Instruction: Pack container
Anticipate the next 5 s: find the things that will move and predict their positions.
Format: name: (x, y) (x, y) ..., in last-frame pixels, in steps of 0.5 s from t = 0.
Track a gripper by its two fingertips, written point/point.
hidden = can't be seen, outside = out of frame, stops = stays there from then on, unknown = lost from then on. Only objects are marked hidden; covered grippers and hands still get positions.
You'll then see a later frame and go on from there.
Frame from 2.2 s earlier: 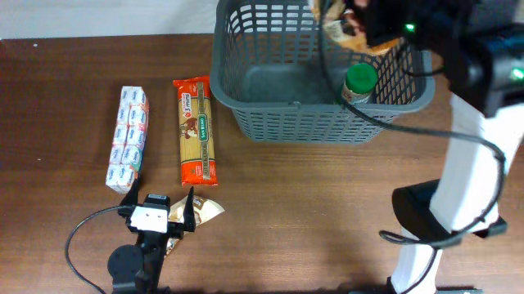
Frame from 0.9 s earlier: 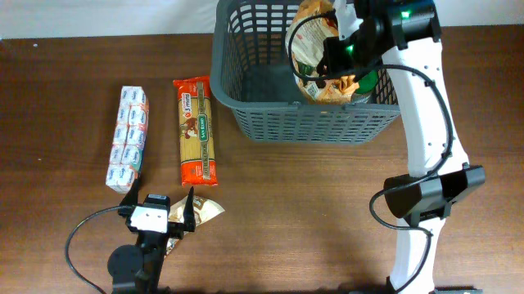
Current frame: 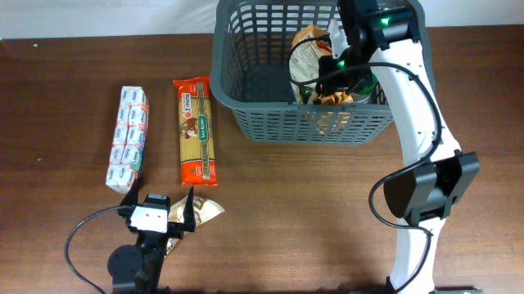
orange and white food pouch: (323, 70) (314, 79) (315, 80) (320, 79) stops
green-lidded jar: (363, 88) (368, 91) (364, 100) (359, 113) stops
robot's left gripper: (146, 183)/(190, 189) (146, 183)/(190, 189) (145, 183)/(190, 189) (145, 183)/(190, 189) (146, 183)/(190, 189) (145, 183)/(190, 189) (144, 184)/(189, 188) (110, 150)/(167, 156) (101, 136)/(157, 139) (133, 126)/(176, 126) (105, 107)/(151, 102)
robot's right gripper: (319, 90)/(332, 89) (314, 85)/(352, 85) (335, 45)/(375, 46) (378, 14)/(428, 15) outside outside (517, 102)/outside stops

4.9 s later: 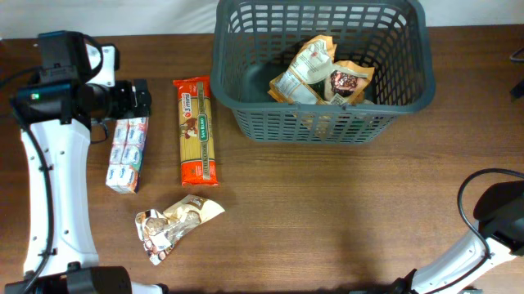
white and blue tissue multipack: (128, 140) (128, 140) (128, 140) (128, 140) (128, 140) (128, 140) (128, 140) (129, 140) (129, 139) (112, 102) (132, 24)
robot's left gripper: (104, 104)/(150, 99) (83, 112)/(132, 106) (91, 128)/(134, 120) (99, 120)/(140, 117) (116, 137)/(152, 135) (120, 139)/(155, 137) (118, 140)/(153, 137) (121, 145)/(156, 142) (136, 144)/(141, 144) (123, 115)/(127, 115) outside

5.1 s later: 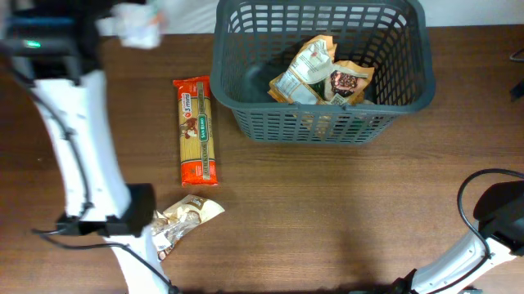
white and blue tissue multipack: (138, 7) (225, 22) (278, 41) (279, 53) (283, 67) stops
robot's left gripper: outside outside (286, 25)/(291, 27) (277, 31)/(298, 41) outside/(293, 14) (101, 3)/(168, 12) (111, 75)/(160, 69) (157, 103)/(194, 96) (176, 112)/(211, 106) (180, 111)/(217, 106) (182, 123)/(217, 118)

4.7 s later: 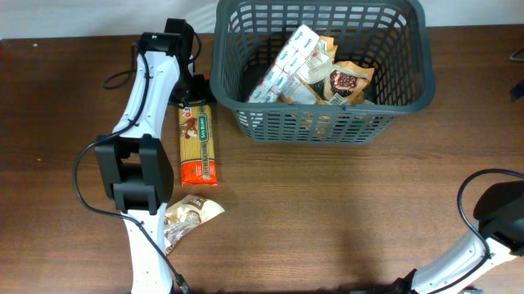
red spaghetti packet: (196, 131) (196, 131) (196, 131) (196, 131) (197, 126) (129, 84) (180, 8) (278, 20) (303, 51) (305, 79) (306, 82)
robot's left gripper: (176, 111)/(213, 105) (183, 123)/(218, 118) (186, 128)/(220, 123) (195, 127)/(210, 125) (198, 124)/(199, 123) (128, 76)/(130, 75) outside outside (314, 31)/(315, 32) (285, 38)/(322, 56) outside

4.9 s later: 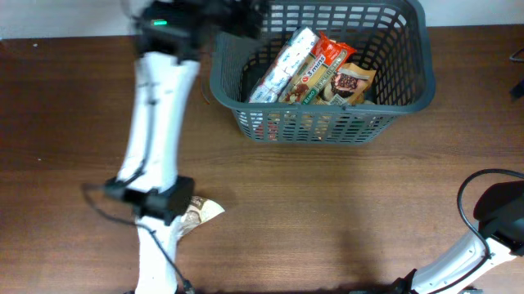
robot's left gripper: outside/(262, 4) (143, 30)/(196, 38) (147, 41)/(198, 45) (143, 132)/(190, 116) (140, 209)/(170, 167) (182, 213)/(177, 171) (188, 231)/(179, 192) (189, 233)/(179, 195) (187, 243)/(178, 206) (185, 247)/(175, 210) (180, 231)/(178, 224)

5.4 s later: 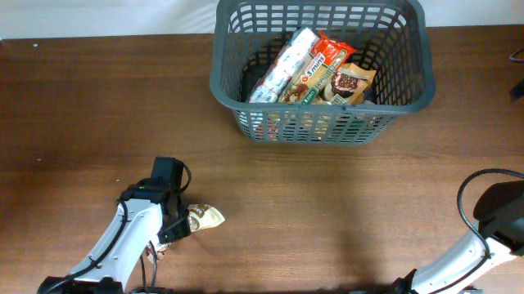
beige and brown snack pouch: (177, 227) (164, 135) (142, 31) (247, 5) (264, 31) (269, 49) (263, 55) (257, 62) (253, 67) stops
robot's left gripper: (179, 226)/(179, 226) (182, 147)/(182, 147) (145, 12)/(145, 12) outside (273, 14)/(273, 14) (281, 43)/(289, 45) (259, 19)/(296, 29) outside/(229, 11) (136, 93)/(194, 109) (127, 183)/(185, 202) (115, 237)/(176, 261)

